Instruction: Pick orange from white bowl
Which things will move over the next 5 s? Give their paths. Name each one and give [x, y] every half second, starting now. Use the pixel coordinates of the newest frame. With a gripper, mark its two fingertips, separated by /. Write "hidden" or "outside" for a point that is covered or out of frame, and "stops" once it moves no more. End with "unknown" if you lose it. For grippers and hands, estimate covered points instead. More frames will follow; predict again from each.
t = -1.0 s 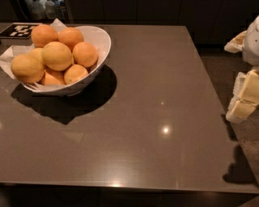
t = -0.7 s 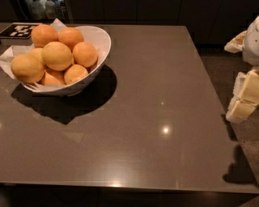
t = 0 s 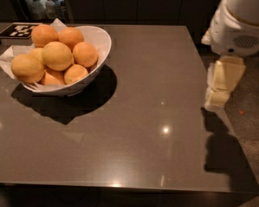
robot gripper: [212, 108]/[203, 42] [195, 95]/[184, 32] [192, 92]/[181, 28] [165, 73]/[152, 9] [154, 64]/[142, 1] [133, 56]/[124, 1] [118, 51]/[108, 1] [102, 58]/[93, 8] [86, 65]/[79, 17] [76, 65]/[69, 20] [68, 63]/[61, 21]

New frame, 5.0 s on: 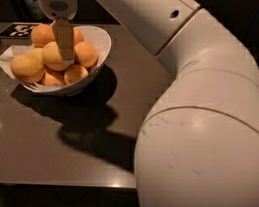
yellowish orange: [57, 56] [57, 56] [57, 56] [57, 56] [57, 56] [57, 56] [57, 56] [57, 56] [57, 56] [57, 51] [57, 46]
robot gripper: [68, 63]/[61, 21] [63, 64]/[56, 25] [61, 64]/[55, 28] [60, 64]/[54, 30] [62, 65]/[55, 33] [62, 67]/[55, 36] [61, 70]/[55, 40] [60, 69]/[55, 43] [60, 68]/[55, 44] [62, 64]/[55, 39] [63, 60]/[56, 34]

